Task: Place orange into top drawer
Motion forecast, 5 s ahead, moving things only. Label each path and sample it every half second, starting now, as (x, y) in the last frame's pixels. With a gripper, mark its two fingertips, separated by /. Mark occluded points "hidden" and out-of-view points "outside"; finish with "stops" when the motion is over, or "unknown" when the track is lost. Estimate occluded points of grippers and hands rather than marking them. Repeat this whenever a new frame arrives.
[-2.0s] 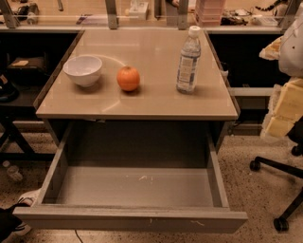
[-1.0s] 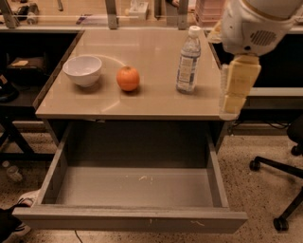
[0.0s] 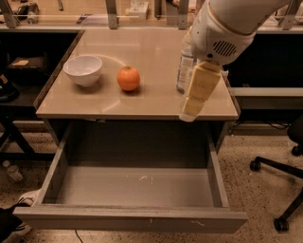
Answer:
robot gripper: (187, 119)/(183, 41) (163, 113)/(164, 37) (156, 113)/(164, 43) (145, 105)/(157, 48) (142, 102)/(156, 51) (142, 103)/(156, 51) (132, 97)/(146, 49) (127, 93)/(140, 48) (122, 89)/(134, 47) (122, 90)/(133, 51) (122, 92)/(133, 55)

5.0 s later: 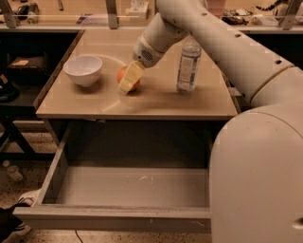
orange: (128, 79) (128, 79) (127, 79) (127, 80) (129, 78) (134, 80) (143, 101) (144, 105) (140, 124) (134, 148) (133, 157)
robot gripper: (122, 92)/(133, 55) (123, 91)/(132, 58) (123, 88)/(129, 65) (123, 86)/(127, 70) (125, 84)/(129, 69) (131, 88)/(135, 70) (140, 109)/(144, 90) (141, 113)/(145, 94) (136, 132)/(140, 113) (129, 158)/(133, 139) (127, 166)/(131, 147)

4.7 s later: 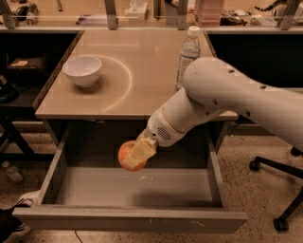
orange: (133, 156) (131, 161) (125, 174) (126, 175) (127, 176) (129, 177) (130, 179) (131, 176) (133, 174) stops
robot gripper: (127, 165)/(131, 146) (125, 170)/(129, 152) (119, 182)/(124, 165) (120, 183)/(125, 166) (120, 183)/(126, 168) (121, 185)/(127, 170) (122, 187)/(128, 170) (123, 186)/(130, 166) (125, 184)/(132, 162) (122, 188)/(133, 161) (119, 191)/(134, 159)

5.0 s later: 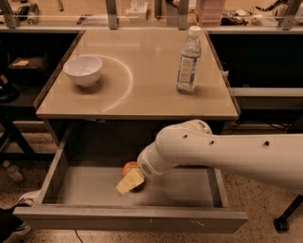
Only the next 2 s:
robot gripper: (119, 191)/(134, 159) (125, 181)/(143, 148) (143, 153)/(167, 115) (158, 129)/(186, 89) (153, 130)/(184, 90)

